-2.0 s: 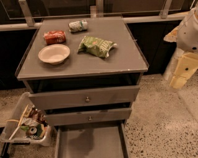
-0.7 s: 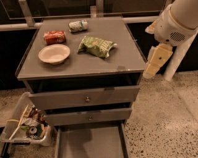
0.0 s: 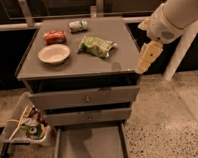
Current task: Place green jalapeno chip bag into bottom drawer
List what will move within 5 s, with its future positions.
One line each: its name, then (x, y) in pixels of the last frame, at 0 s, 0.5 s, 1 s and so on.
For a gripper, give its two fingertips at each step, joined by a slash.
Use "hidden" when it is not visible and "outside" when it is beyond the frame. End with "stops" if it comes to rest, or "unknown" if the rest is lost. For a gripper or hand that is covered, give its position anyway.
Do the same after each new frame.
green jalapeno chip bag: (97, 47) (97, 47) (97, 47) (97, 47) (97, 47) (97, 47) (97, 47) (97, 47) (95, 47) (94, 48) (92, 48)
robot gripper: (138, 72)/(138, 27) (130, 68)/(130, 27) (118, 65)/(121, 25) (113, 63)/(118, 28) (110, 62)/(117, 29) (107, 61)/(114, 29) (101, 59)/(109, 31) (97, 58)/(105, 36) (95, 57)/(102, 39) (94, 55)/(100, 41) (93, 53)/(97, 44)

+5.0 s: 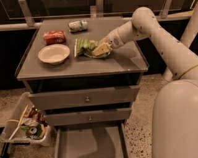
green jalapeno chip bag: (92, 48) (92, 48) (94, 48) (96, 48) (102, 50) (111, 54) (119, 57) (125, 79) (124, 91) (122, 98) (120, 107)
robot gripper: (93, 53)/(97, 44) (93, 52)/(96, 45) (94, 51)/(98, 45) (96, 51)/(100, 44) (103, 53)/(106, 46) (112, 57)/(115, 49) (121, 61)/(124, 52) (127, 84)/(131, 72) (126, 96)/(130, 84) (124, 103)/(128, 91) (122, 112)/(126, 102)

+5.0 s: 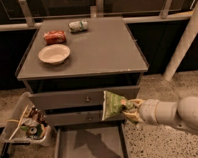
green jalapeno chip bag: (120, 107) (118, 111) (114, 114) (112, 119) (110, 122) (109, 124) (109, 125) (106, 129) (104, 133) (102, 137) (100, 139)
robot gripper: (122, 112)/(126, 102) (120, 116)/(124, 106) (116, 119)/(120, 110) (113, 123)/(117, 114) (112, 127)/(116, 118) (111, 128)/(115, 120) (110, 130)/(114, 122) (107, 132)/(110, 124) (104, 136)/(108, 129) (102, 140)/(105, 133) (100, 142)/(103, 135)

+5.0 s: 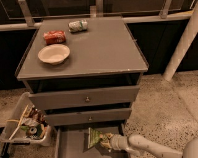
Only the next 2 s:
green jalapeno chip bag: (100, 139) (98, 141) (97, 140) stops
robot gripper: (100, 142)/(103, 135) (99, 144)/(102, 137) (97, 143)/(101, 137) (97, 144)/(101, 137) (97, 145)/(101, 137)

